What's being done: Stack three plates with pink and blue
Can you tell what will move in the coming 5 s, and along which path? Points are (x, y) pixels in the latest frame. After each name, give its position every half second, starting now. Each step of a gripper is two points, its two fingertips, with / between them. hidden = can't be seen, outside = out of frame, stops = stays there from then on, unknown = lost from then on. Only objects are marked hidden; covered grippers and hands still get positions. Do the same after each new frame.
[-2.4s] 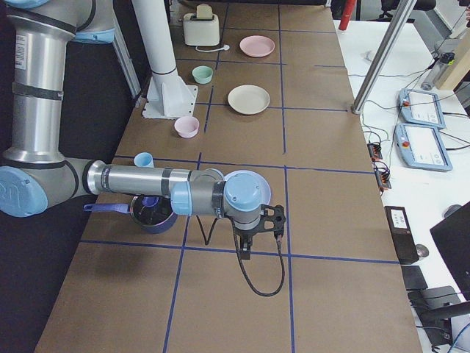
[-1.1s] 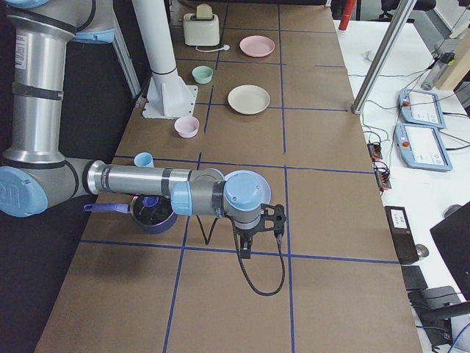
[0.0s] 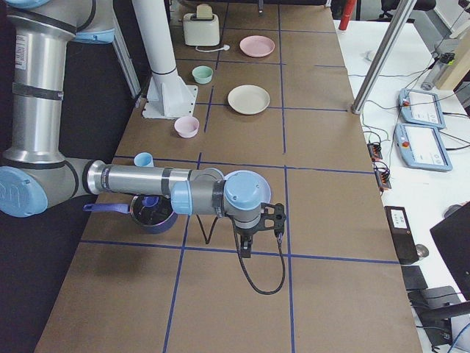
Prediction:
pink plate: (257, 46) (257, 47) (256, 47) (256, 46) (259, 37) (260, 42) (260, 52) (261, 61) (256, 68) (252, 74) (247, 81)
robot's left gripper: (257, 19)/(258, 24) (254, 35)/(255, 40) (252, 40)/(253, 44) (251, 43)/(251, 43) (252, 33)/(252, 34) (260, 28)/(260, 28) (258, 34)/(258, 35) (253, 52)/(253, 52) (249, 60)/(250, 60) (245, 64)/(245, 64) (241, 69)/(241, 69)
robot's right gripper: (249, 224)/(248, 251) (250, 223)/(248, 250) (250, 223)/(249, 250) (251, 220)/(250, 247) (256, 211)/(255, 237) (257, 200)/(257, 225) (254, 194)/(252, 217) (248, 202)/(246, 223) (244, 204)/(241, 225) (240, 207)/(238, 226) (240, 208)/(238, 226)

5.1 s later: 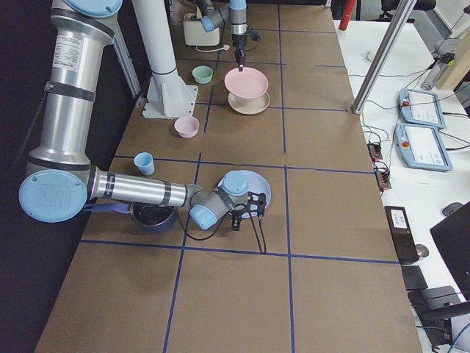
pink plate: (246, 82) (245, 88) (245, 92) (248, 97) stops
blue plate: (245, 194) (245, 194) (245, 194) (245, 194) (251, 180) (261, 158) (270, 136) (274, 111) (276, 89) (262, 93) (249, 97)
robot's left gripper: (240, 72)/(240, 72) (238, 81)/(238, 81) (238, 79)/(240, 81) (239, 73)/(243, 77) (241, 71)/(246, 74) (247, 62)/(252, 66) (254, 47)/(256, 55) (261, 33)/(260, 41) (263, 19)/(261, 26) (265, 9)/(263, 16) (266, 5)/(263, 11)
robot's right gripper: (240, 208)/(238, 226) (240, 207)/(238, 226) (240, 207)/(238, 226) (240, 209)/(238, 224) (240, 214)/(240, 216) (247, 196)/(247, 197) (265, 157)/(265, 159) (276, 121)/(276, 123) (261, 101)/(261, 102) (246, 101)/(246, 102) (245, 101)/(244, 103)

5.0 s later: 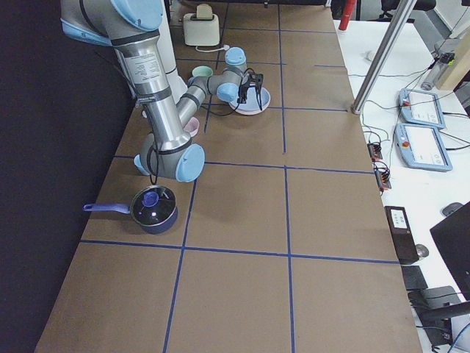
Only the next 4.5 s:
robot's left gripper: (266, 5)/(263, 11) (266, 4)/(263, 10) outside/(262, 3) outside/(260, 1) stops
robot's right gripper: (245, 102)/(244, 103) (250, 92)/(248, 104) (265, 105)/(263, 121) (266, 151)/(270, 170) (260, 208)/(262, 232) (258, 224)/(258, 251) stops

